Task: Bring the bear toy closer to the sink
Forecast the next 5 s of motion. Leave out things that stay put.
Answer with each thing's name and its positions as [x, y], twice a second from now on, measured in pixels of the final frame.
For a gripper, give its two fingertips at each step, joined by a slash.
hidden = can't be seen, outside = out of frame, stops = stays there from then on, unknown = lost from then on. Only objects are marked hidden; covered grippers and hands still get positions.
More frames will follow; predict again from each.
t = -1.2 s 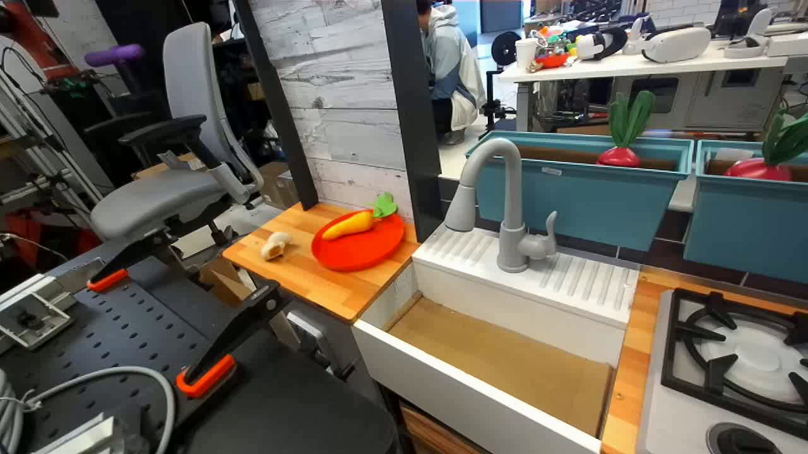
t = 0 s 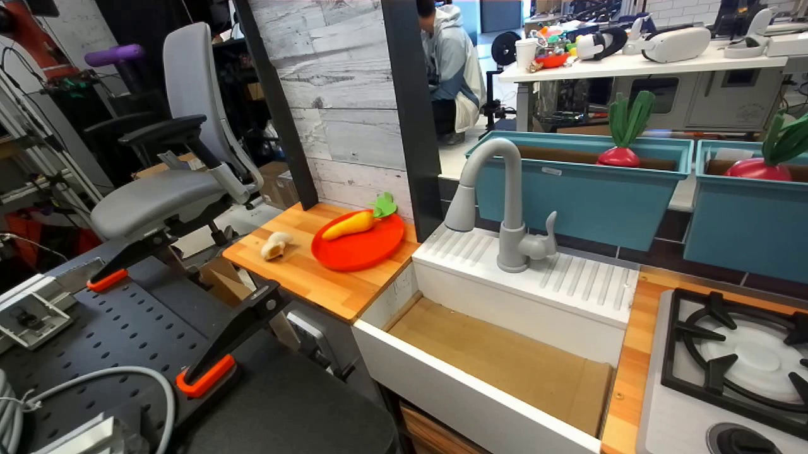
small beige bear toy: [275, 246] [275, 246] [275, 246] [275, 246] [275, 246] [275, 246] [274, 245] [267, 242] [259, 239] [260, 235] [274, 232]
gripper: outside/[50, 11] outside/[50, 11] [134, 22]/[111, 44] [188, 118]/[160, 125] [246, 190]/[219, 186] [277, 231]/[251, 222] [282, 249]/[259, 241] [276, 251]/[266, 248] [268, 252]/[264, 251] [256, 236]/[252, 234] [281, 238]/[278, 236]

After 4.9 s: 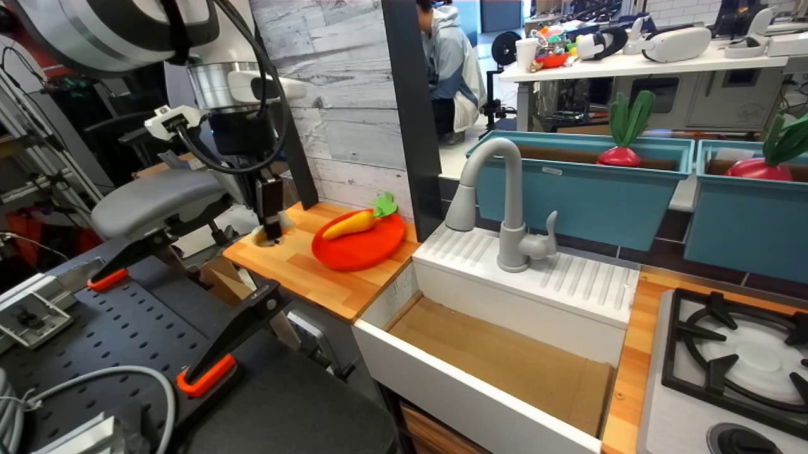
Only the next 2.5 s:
small beige bear toy: [270, 231] [296, 238] [322, 246] [343, 255] [351, 264] [356, 272]
gripper: [275, 237]/[271, 235] [313, 239]/[311, 235] [334, 248]/[331, 245] [345, 263]/[342, 259] [354, 273]/[351, 269] [360, 278]/[353, 267]

